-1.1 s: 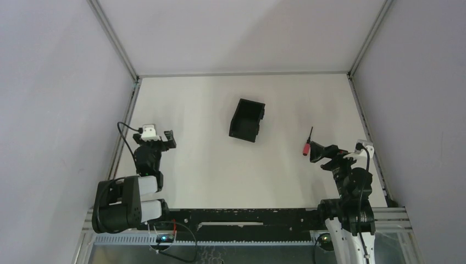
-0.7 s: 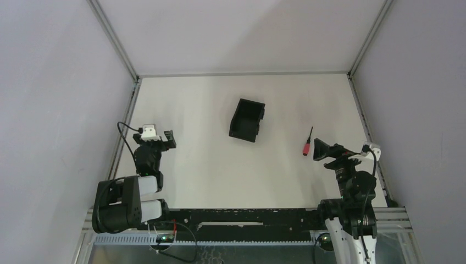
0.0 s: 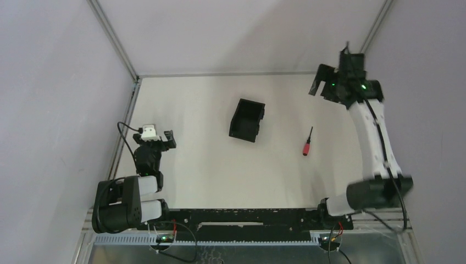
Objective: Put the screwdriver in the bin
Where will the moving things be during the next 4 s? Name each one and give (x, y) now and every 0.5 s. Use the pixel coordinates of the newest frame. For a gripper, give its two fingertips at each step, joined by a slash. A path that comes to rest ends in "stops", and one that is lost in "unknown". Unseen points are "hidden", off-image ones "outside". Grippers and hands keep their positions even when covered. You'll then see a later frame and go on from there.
red-handled screwdriver: (308, 142) (308, 142) (309, 142) (311, 115) (258, 103) (247, 120) (250, 127) stops
right gripper: (311, 94)/(325, 98) (300, 135)/(317, 139) (306, 143)/(313, 145) (306, 120)/(313, 121) (253, 108)/(260, 108) (245, 122)/(253, 121) (245, 122)/(258, 123) (254, 110)/(267, 109) (282, 147)/(295, 149)

